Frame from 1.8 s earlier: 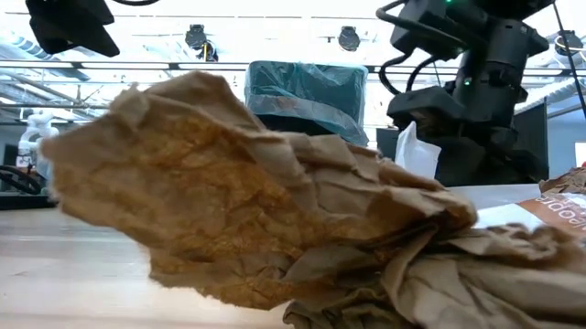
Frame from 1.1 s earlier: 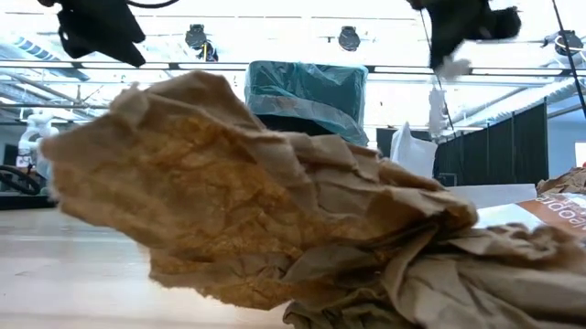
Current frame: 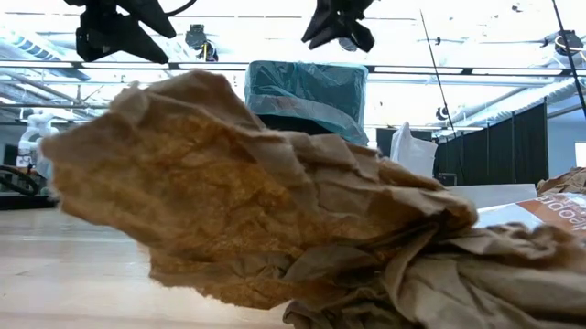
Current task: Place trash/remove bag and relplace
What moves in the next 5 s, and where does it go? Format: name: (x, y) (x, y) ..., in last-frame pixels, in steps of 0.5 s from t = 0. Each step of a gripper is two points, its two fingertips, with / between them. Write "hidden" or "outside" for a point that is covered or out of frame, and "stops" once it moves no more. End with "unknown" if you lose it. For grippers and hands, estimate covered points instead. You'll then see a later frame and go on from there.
robot's right gripper: (304, 39)/(309, 45) (370, 32)/(379, 43) (433, 100)/(442, 111) (422, 174)/(423, 181) (416, 215)/(415, 215) (430, 184)/(430, 184) (393, 43)/(393, 43) outside (293, 43)/(300, 52) (295, 44)/(302, 53) (326, 25)/(333, 37)

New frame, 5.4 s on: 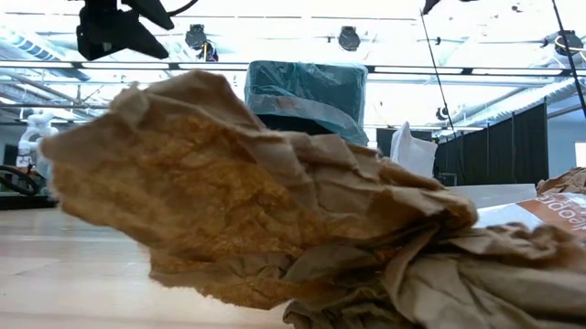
crumpled brown paper: (566, 185) (566, 185) (566, 185) hidden hidden (374, 13) (327, 28) hidden hidden hidden hidden
robot's left gripper: (168, 53)/(173, 26) (168, 27)/outside (145, 10)/outside (146, 7)/outside (154, 9)/outside (182, 29)/outside (204, 47)/(214, 22) (206, 49)/(218, 25) (207, 56)/(219, 33) (200, 62)/(205, 36) (222, 75)/(214, 53)
robot's right gripper: outside/(425, 13) outside outside outside outside (445, 8)/(445, 8) (322, 11)/(322, 12) (301, 53)/(306, 60) (327, 29)/(333, 40) (409, 12)/(419, 23) outside/(563, 2)

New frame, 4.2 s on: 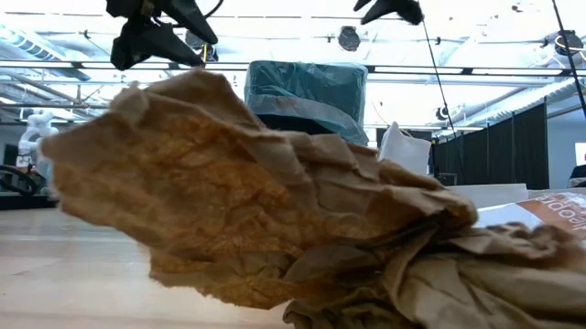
white paper piece: hidden hidden hidden hidden hidden hidden hidden (245, 21) (262, 18) (294, 58) hidden
robot's left gripper: (205, 65)/(216, 42) (201, 66)/(202, 41) (244, 93)/(236, 78) (291, 137)/(292, 130) (291, 155)/(294, 151) (277, 207)/(279, 205) (278, 142)/(278, 141) (267, 1)/(267, 0) (290, 21)/(290, 21) (303, 60)/(306, 55) (293, 67)/(297, 60)
robot's right gripper: (353, 11)/(360, 22) (448, 9)/(461, 22) outside outside outside (579, 81)/(580, 98) (558, 86)/(560, 101) (538, 90)/(540, 104) (495, 86)/(501, 100) (479, 95)/(489, 108) (471, 100)/(483, 112)

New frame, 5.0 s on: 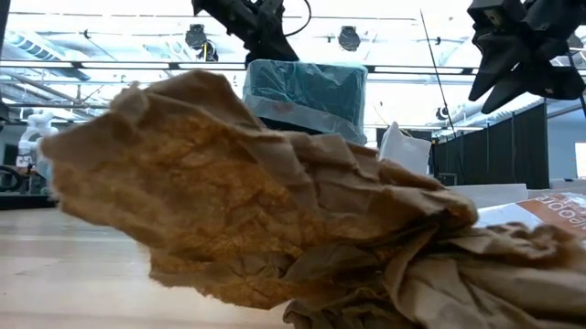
brown paper scrap: hidden hidden hidden hidden hidden (218, 20) (257, 44) (298, 62) hidden hidden hidden
robot's left gripper: (293, 67)/(297, 60) (272, 42)/(279, 33) (195, 137)/(211, 128) (173, 238)/(190, 237) (204, 148)/(204, 148) (225, 16)/(225, 16) (266, 50)/(266, 50) (296, 72)/(299, 67) (292, 69)/(296, 59) (245, 55)/(250, 49) (211, 109)/(222, 100)
robot's right gripper: (471, 100)/(483, 112) (495, 103)/(502, 115) (502, 97)/(505, 111) (496, 84)/(498, 101) (499, 83)/(500, 100) (481, 83)/(483, 98) (453, 85)/(459, 99) (440, 91)/(450, 104) (436, 94)/(446, 106) (437, 94)/(446, 106) (443, 90)/(450, 104)

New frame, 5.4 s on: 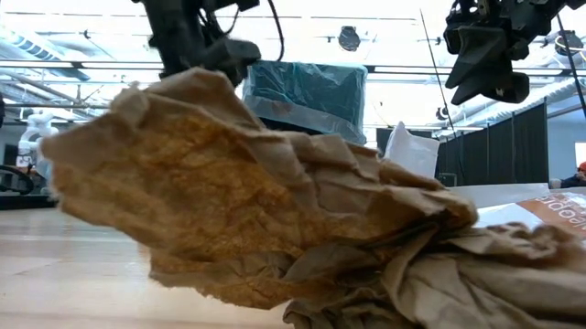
small brown paper scrap: hidden hidden hidden hidden hidden hidden hidden hidden (262, 1) (283, 31) (296, 59)
robot's left gripper: (210, 155)/(230, 147) (232, 209)/(249, 209) (234, 223)/(252, 222) (236, 222)/(254, 220) (236, 222)/(255, 219) (235, 222)/(255, 219) (235, 222)/(254, 219) (242, 203)/(243, 202) (273, 5)/(273, 5) (290, 36)/(290, 36) (300, 68)/(305, 61)

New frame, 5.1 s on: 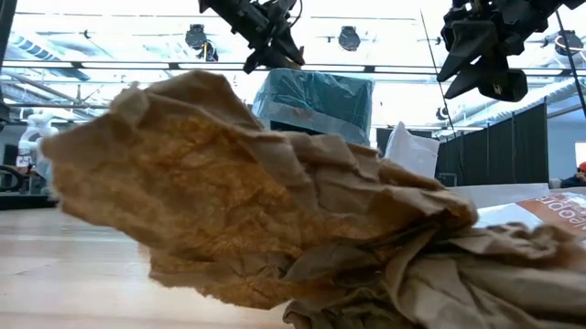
small brown paper scrap: (295, 62) hidden hidden hidden hidden hidden hidden (302, 43) (299, 50) (298, 53) (297, 57)
robot's left gripper: (298, 70)/(304, 62) (289, 79)/(296, 70) (297, 71)/(304, 62) (289, 79)/(294, 74) (267, 93)/(273, 88) (257, 83)/(262, 78) (297, 36)/(302, 27) (295, 39)/(300, 30) (293, 46)/(298, 38) (292, 47)/(297, 40) (290, 50)/(294, 42)
robot's right gripper: (438, 82)/(445, 97) (438, 82)/(445, 97) (438, 82)/(445, 97) (438, 82)/(445, 97) (435, 84)/(442, 99) (435, 84)/(443, 98) (435, 84)/(443, 98) (413, 59)/(419, 76) (371, 3)/(371, 4) (300, 2)/(300, 2) (298, 58)/(298, 58)

